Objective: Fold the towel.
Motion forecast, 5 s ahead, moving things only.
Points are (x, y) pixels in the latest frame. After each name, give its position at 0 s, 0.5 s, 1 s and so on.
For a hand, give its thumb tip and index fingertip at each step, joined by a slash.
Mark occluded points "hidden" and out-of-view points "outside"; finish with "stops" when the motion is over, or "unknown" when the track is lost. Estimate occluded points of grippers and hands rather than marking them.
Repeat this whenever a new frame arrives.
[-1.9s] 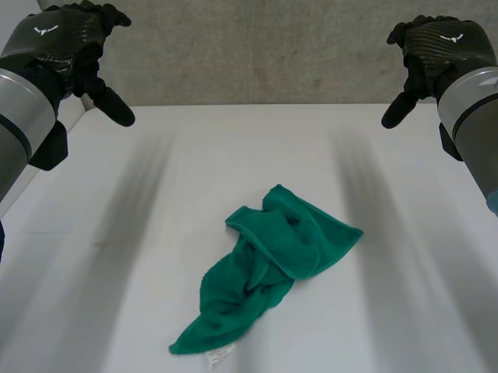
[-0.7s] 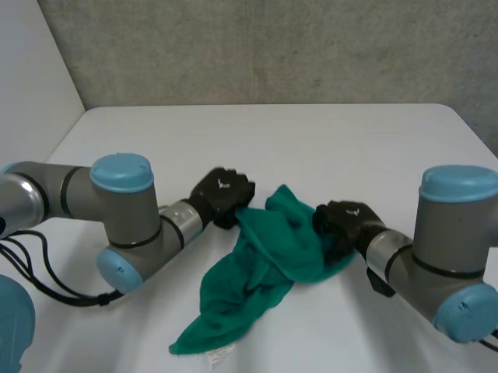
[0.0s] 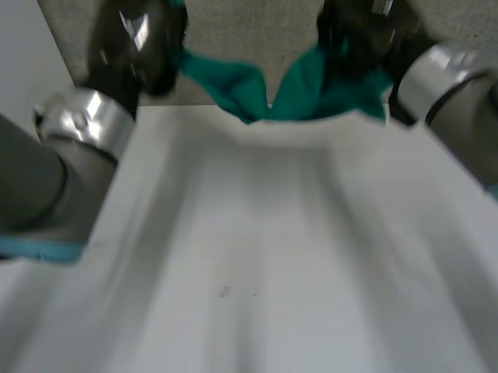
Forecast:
green towel: (282, 89) (263, 189) (257, 225) (257, 225) (256, 222) (264, 219) (262, 225) (259, 230) (260, 231) (256, 220) (252, 207)
left robot hand: (173, 74)/(183, 39) (175, 243)/(198, 183) (174, 265)/(208, 210) (183, 243)/(212, 209) (166, 233)/(190, 205) (119, 232)/(146, 195) (99, 228)/(119, 191) (100, 226)/(115, 192) (104, 227)/(117, 198) (109, 219)/(119, 188) (115, 209)/(121, 175)
right robot hand: (342, 78)/(324, 51) (350, 193)/(331, 168) (351, 241)/(332, 216) (350, 247)/(331, 222) (351, 246)/(331, 222) (376, 243)/(348, 216) (388, 235)/(359, 190) (390, 252)/(369, 207) (396, 285)/(384, 254) (386, 269)/(373, 241) (372, 243)/(357, 218)

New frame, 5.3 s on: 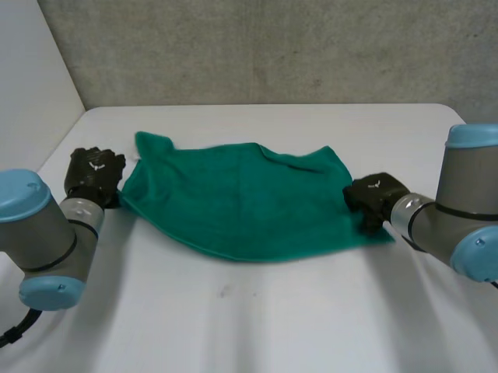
green towel: (249, 199) (258, 204) (259, 196) (260, 196) (254, 187) (243, 127) (253, 186) (244, 191) (244, 191) (240, 187) (258, 244)
left robot hand: (118, 203)/(122, 167) (111, 190)/(114, 152) (106, 189)/(110, 150) (105, 199)/(113, 164) (109, 204)/(121, 172) (105, 157)/(110, 121) (109, 185)/(112, 146) (89, 182)/(94, 141) (90, 183)/(96, 144) (93, 186)/(97, 146) (86, 292)/(104, 246)
right robot hand: (365, 229)/(348, 204) (402, 252)/(383, 201) (393, 243)/(383, 208) (407, 211)/(395, 190) (398, 210)/(379, 187) (383, 172)/(364, 146) (379, 229)/(369, 187) (380, 260)/(361, 212) (373, 263)/(352, 218) (373, 229)/(354, 197) (436, 284)/(399, 250)

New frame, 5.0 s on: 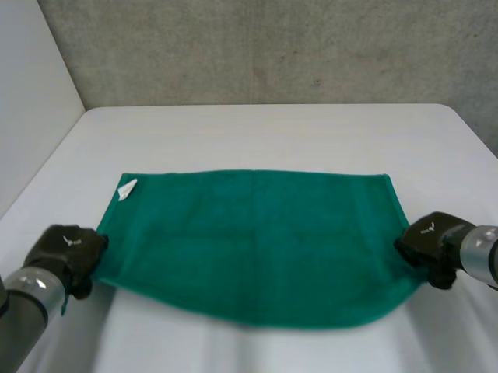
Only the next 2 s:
green towel: (258, 244) (266, 223) (267, 208) (266, 207) (293, 212)
left robot hand: (86, 292)/(104, 246) (127, 221)/(138, 187) (141, 174)/(150, 131) (138, 195)/(146, 132) (134, 216)/(141, 147)
right robot hand: (436, 284)/(399, 250) (416, 228)/(393, 201) (408, 180)/(393, 141) (407, 211)/(390, 157) (450, 224)/(433, 183)

